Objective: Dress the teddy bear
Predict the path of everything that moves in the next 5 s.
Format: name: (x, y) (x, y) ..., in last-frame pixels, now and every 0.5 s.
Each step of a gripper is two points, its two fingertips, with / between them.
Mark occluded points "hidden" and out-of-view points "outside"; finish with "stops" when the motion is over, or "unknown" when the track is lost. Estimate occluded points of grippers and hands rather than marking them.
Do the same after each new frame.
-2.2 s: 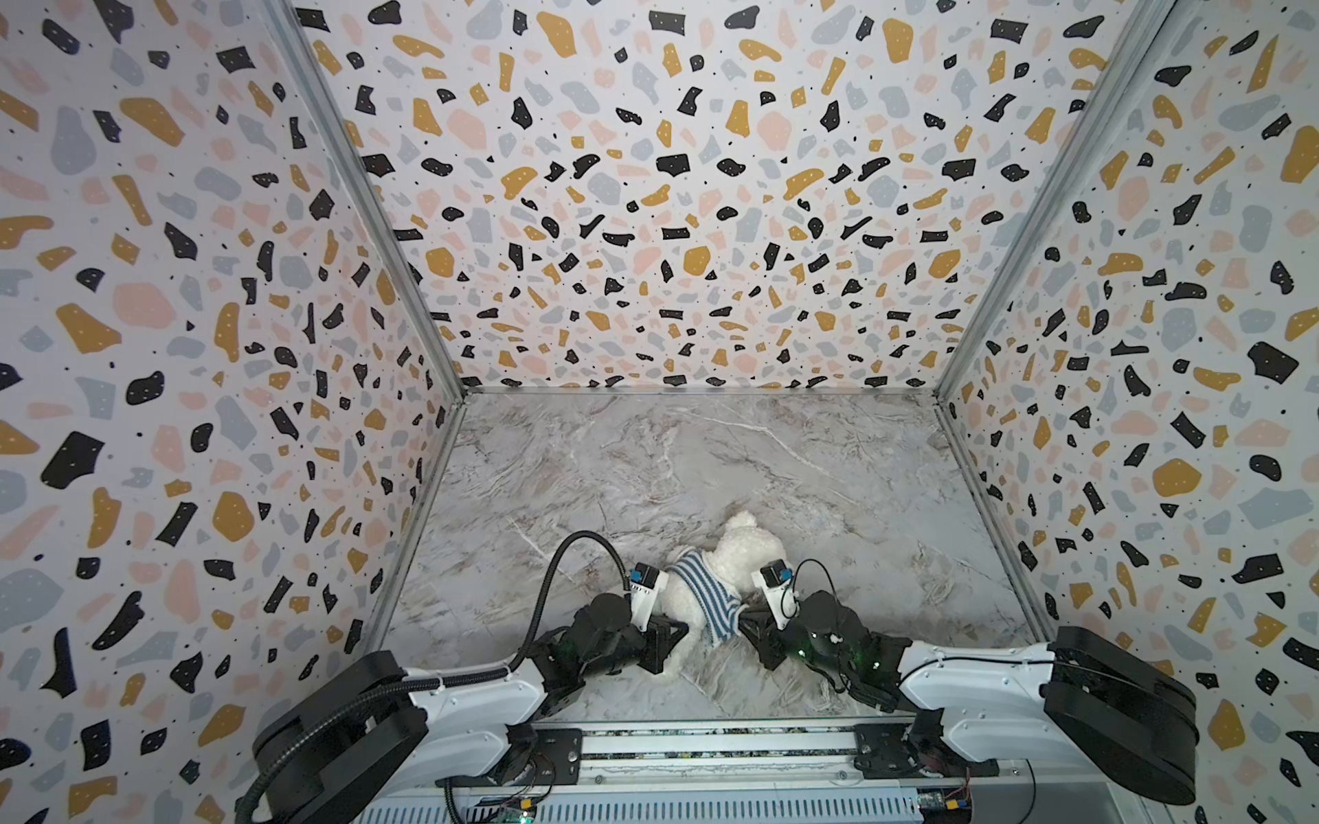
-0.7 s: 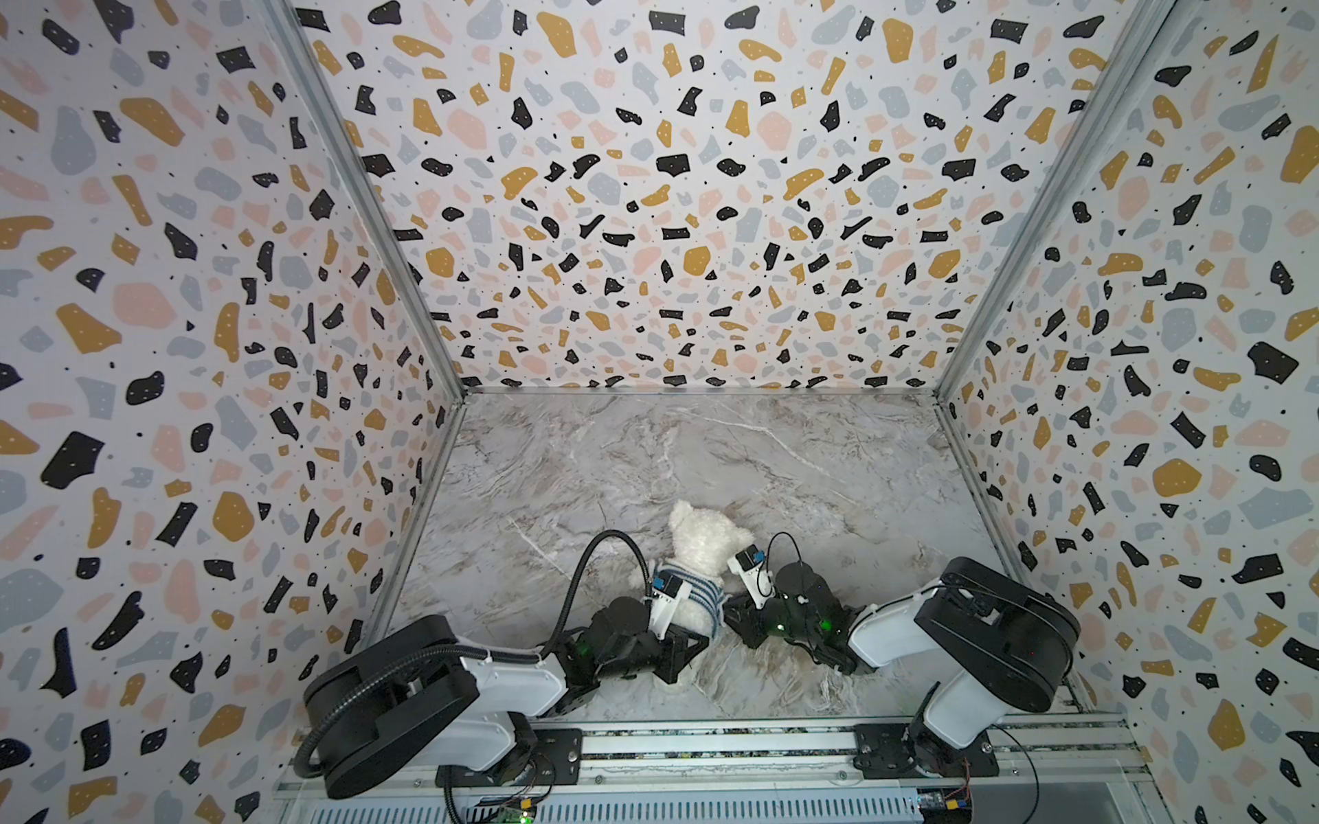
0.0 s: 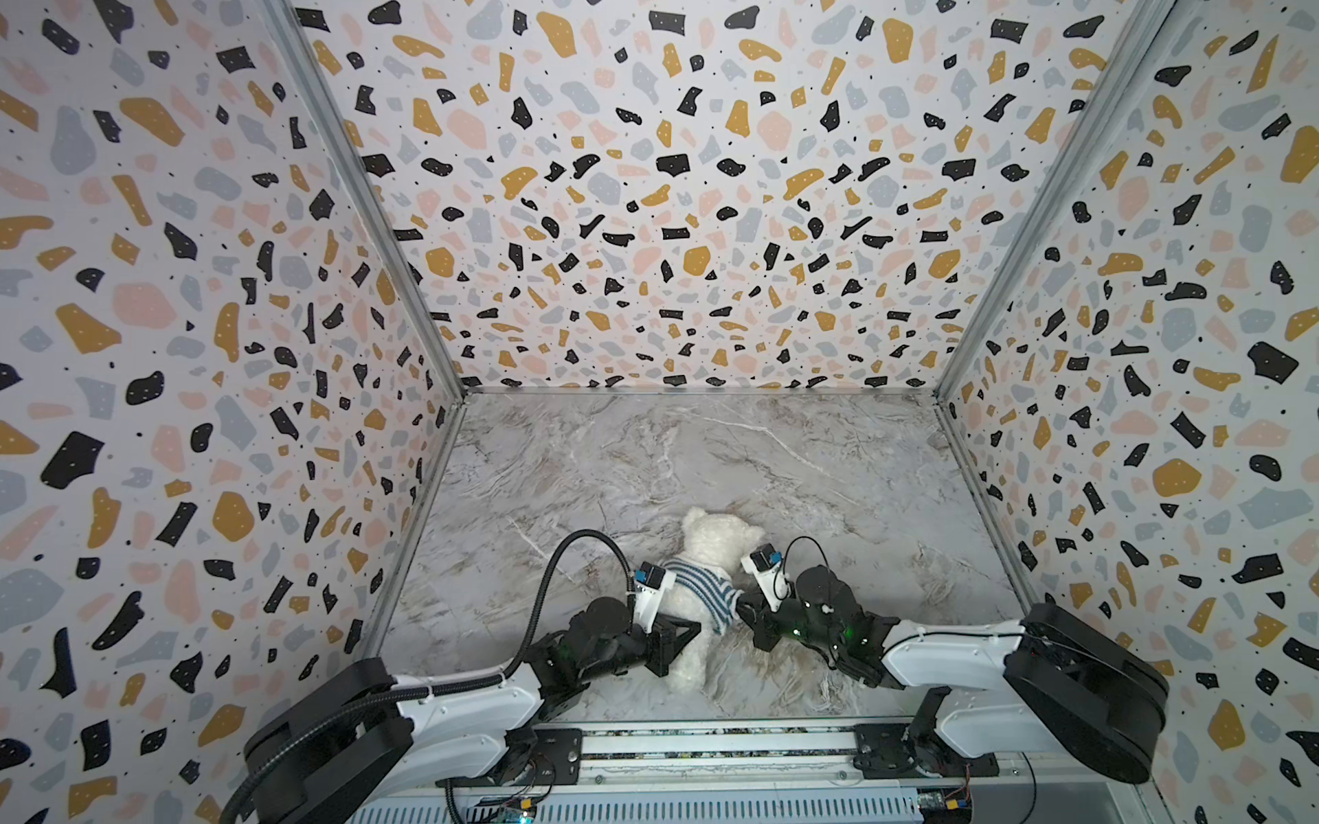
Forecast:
white teddy bear: (703, 589) (716, 588) (723, 586) (729, 583) (730, 583) (731, 583) (732, 586) (732, 587) (734, 583) stops
blue and white striped sweater: (703, 593) (715, 590) (723, 586) (731, 583) (730, 583) (732, 583) (732, 588) (732, 591) (730, 586) stops
left gripper: (701, 626)/(692, 622) (698, 620)/(690, 616) (713, 621)/(705, 615) (729, 622)/(720, 614) (730, 618)/(721, 611) (725, 612)/(717, 607) (716, 606)/(708, 602) (711, 602)/(703, 598) (711, 595)/(703, 591) stops

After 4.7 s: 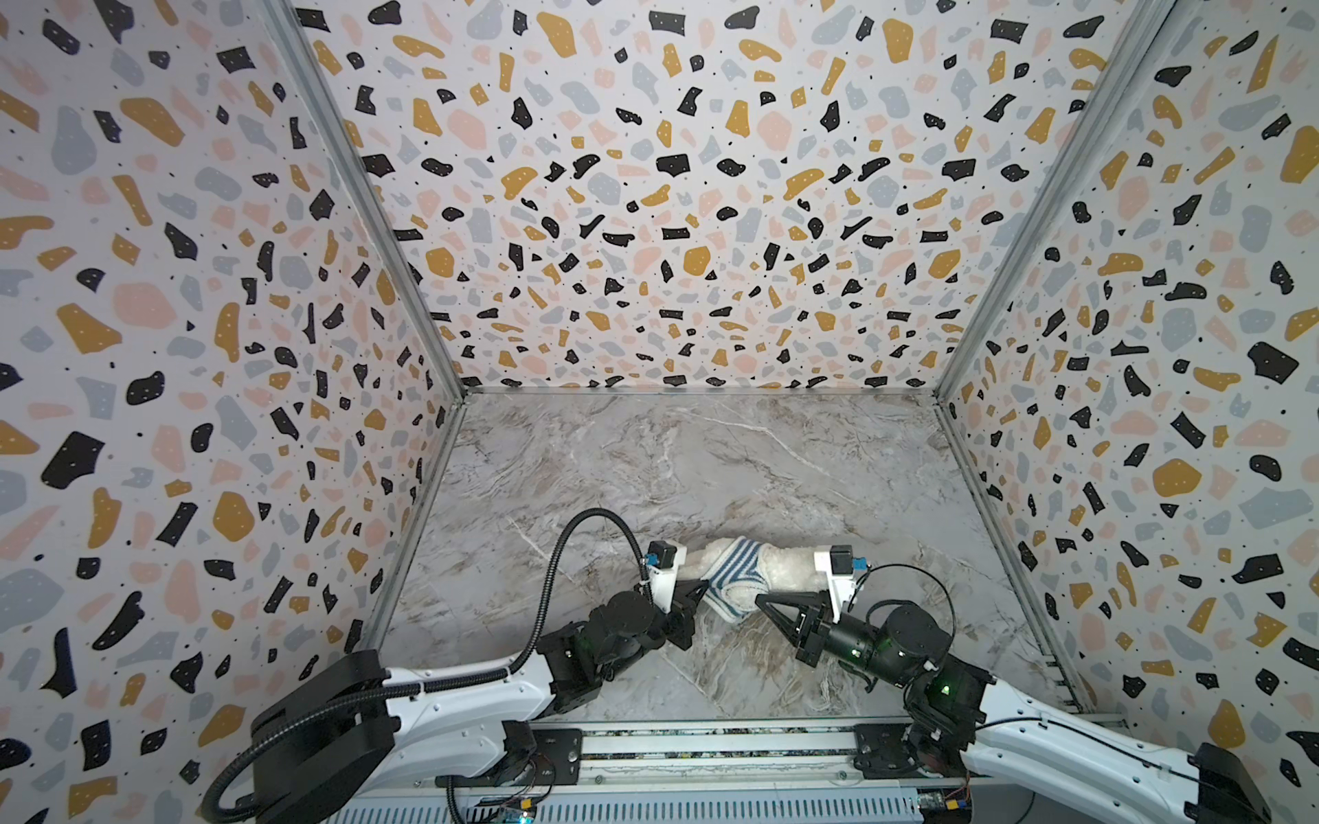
left gripper: (711, 583)/(703, 579) (719, 592)/(705, 582) (726, 602)/(706, 584) (732, 611)/(714, 593) (754, 604)/(742, 591) (761, 602)/(748, 589) (758, 602)/(746, 589) (748, 583)/(738, 574) (741, 567)/(733, 561) stops

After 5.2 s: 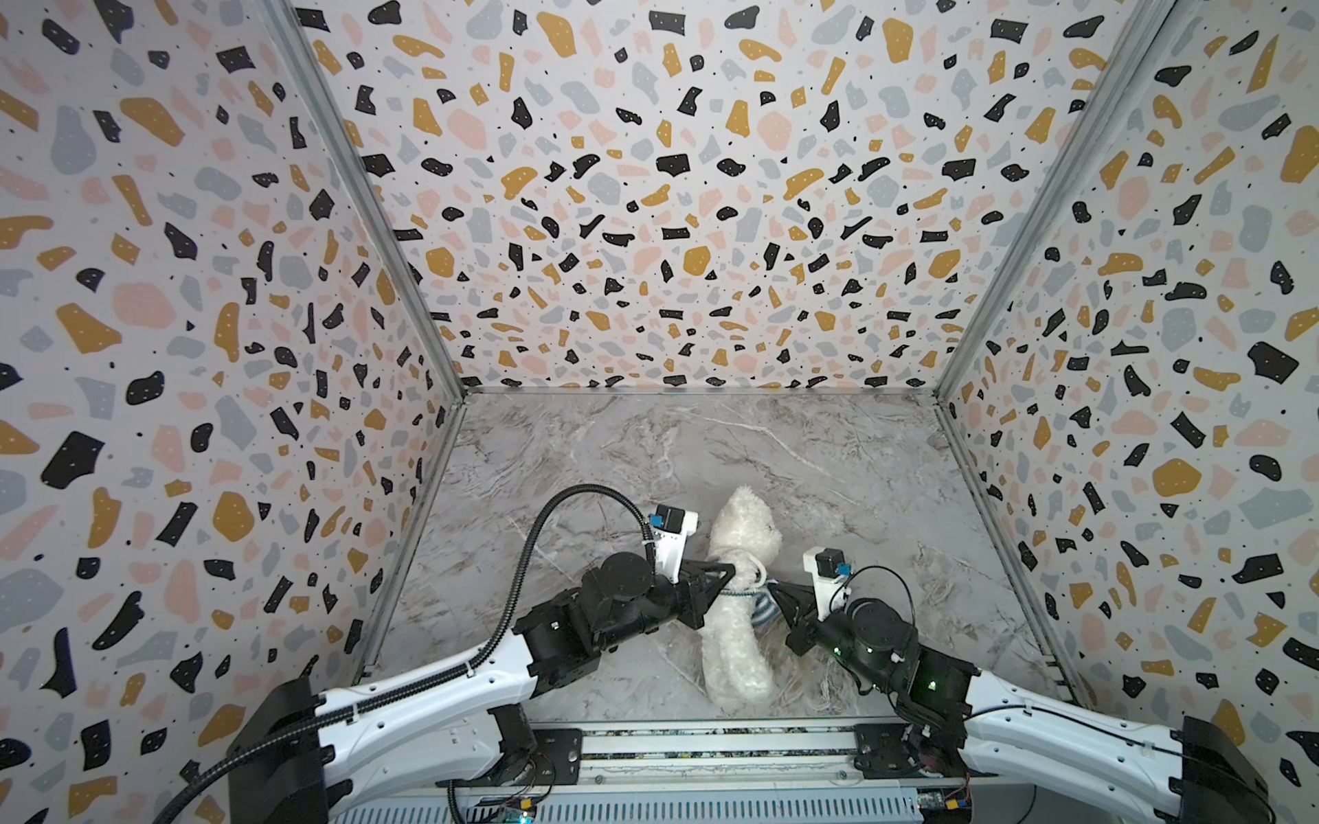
blue and white striped sweater: (744, 591) (731, 602) (734, 604) (732, 606) (728, 613) (731, 607) (724, 604) (719, 601) (722, 601) (731, 603) (738, 602)
right gripper: (765, 587)/(773, 581) (752, 611)/(760, 601) (743, 621)/(751, 607) (744, 622)/(753, 614) (741, 642)/(749, 633) (743, 629)/(751, 619) (729, 613)/(738, 604) (720, 599)/(728, 591) (729, 592)/(738, 584) (744, 591)/(752, 582) (760, 596)/(768, 588)

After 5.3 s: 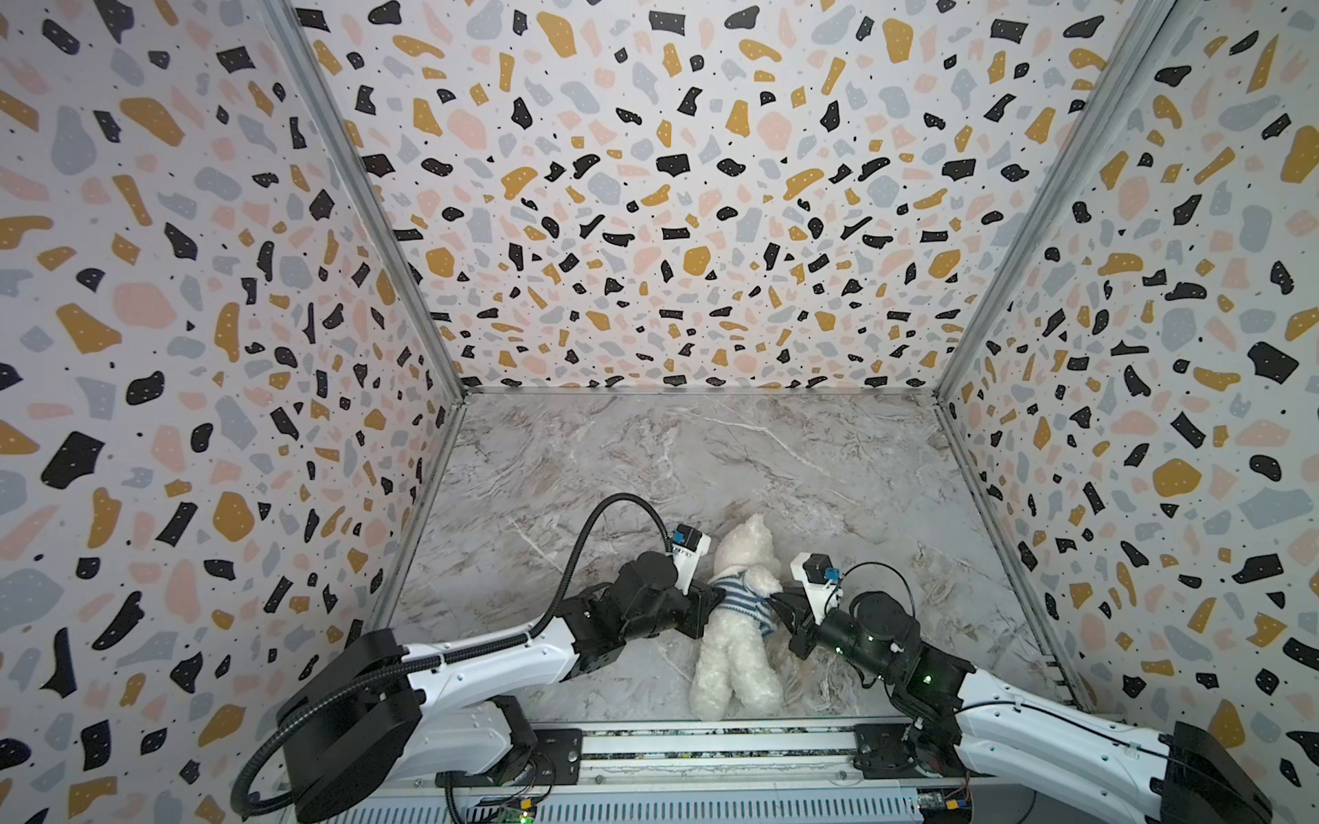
white teddy bear: (738, 614) (743, 625) (744, 632) (753, 624) (754, 622) (759, 627) (767, 623) (747, 614) (721, 604) (705, 597) (705, 595)
blue and white striped sweater: (742, 602) (741, 604) (738, 612) (746, 606) (748, 606) (751, 611) (755, 609) (738, 598) (716, 586) stops
left gripper: (725, 595)/(717, 589) (728, 611)/(719, 605) (728, 630)/(719, 624) (718, 634)/(706, 624) (722, 633)/(711, 624) (733, 647)/(723, 639) (742, 654)/(732, 644) (724, 639)/(715, 630) (699, 620)/(690, 611) (692, 605)/(683, 597) (710, 599)/(701, 591)
right gripper: (769, 599)/(777, 591) (773, 602)/(782, 594) (775, 604)/(783, 595) (782, 598)/(790, 590) (783, 597)/(791, 589) (786, 597)/(795, 589) (787, 592)/(795, 584) (756, 583)/(765, 575) (718, 573)/(726, 564) (705, 575)/(714, 567) (732, 597)/(742, 590)

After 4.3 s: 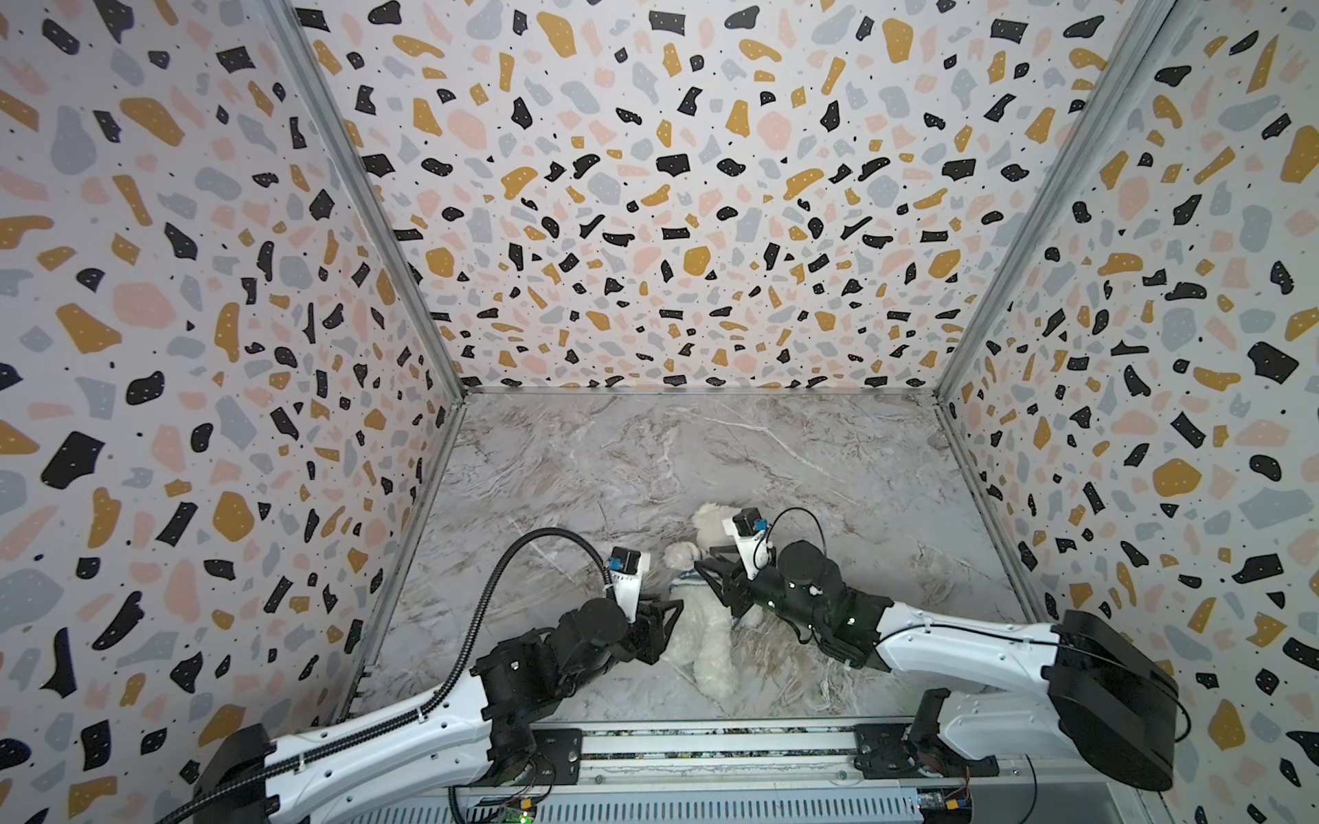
blue and white striped sweater: (703, 579) (709, 586) (715, 593) (709, 589) (701, 581) (704, 582) (707, 583) (708, 591) stops
left gripper: (684, 608)/(676, 599) (703, 602)/(694, 593) (721, 595)/(711, 587) (711, 591)/(701, 583) (707, 585)/(697, 577) (704, 584)/(695, 577) (701, 583)/(692, 577) (703, 588)/(695, 580) (710, 589)/(700, 579) (711, 587)/(701, 578) (686, 577)/(678, 571)
right gripper: (695, 566)/(703, 558) (721, 588)/(731, 581) (748, 610)/(758, 604) (742, 608)/(752, 599) (723, 587)/(732, 579) (721, 589)/(730, 581) (719, 591)/(728, 583) (732, 606)/(740, 598) (727, 613)/(736, 605) (730, 613)/(739, 605) (744, 602)/(752, 595)

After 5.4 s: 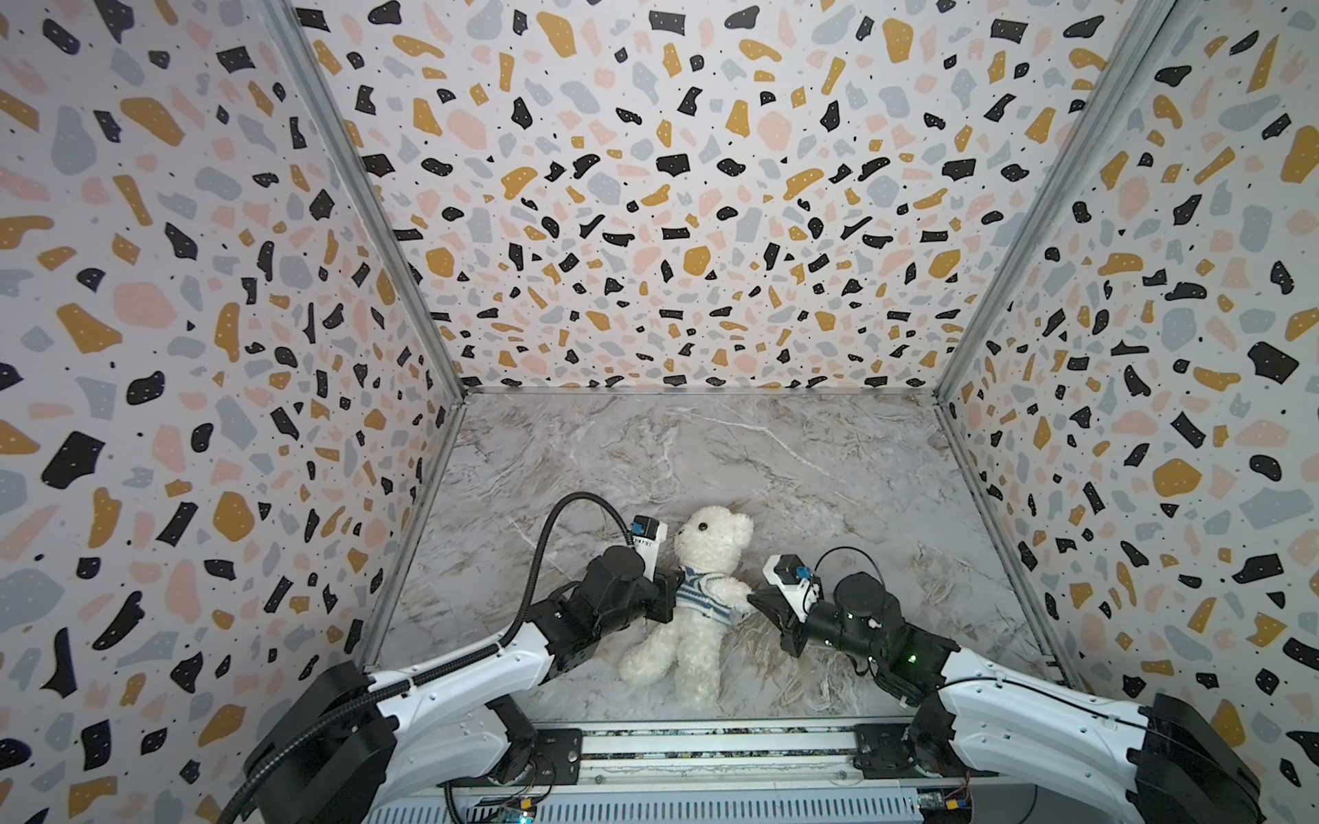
white teddy bear: (695, 599) (703, 597) (709, 597) (728, 611) (740, 620) stops
blue and white striped sweater: (701, 597) (709, 589) (713, 587) (720, 594) (730, 600) (732, 602) (730, 603) (730, 604) stops
left gripper: (684, 577)/(676, 571) (705, 585)/(697, 569) (703, 581)/(697, 569) (718, 612)/(709, 601) (733, 639)/(719, 627) (744, 648)/(728, 634) (738, 625)/(725, 614) (735, 622)/(724, 613) (742, 641)/(730, 629) (742, 625)/(731, 616) (742, 612)/(732, 606)

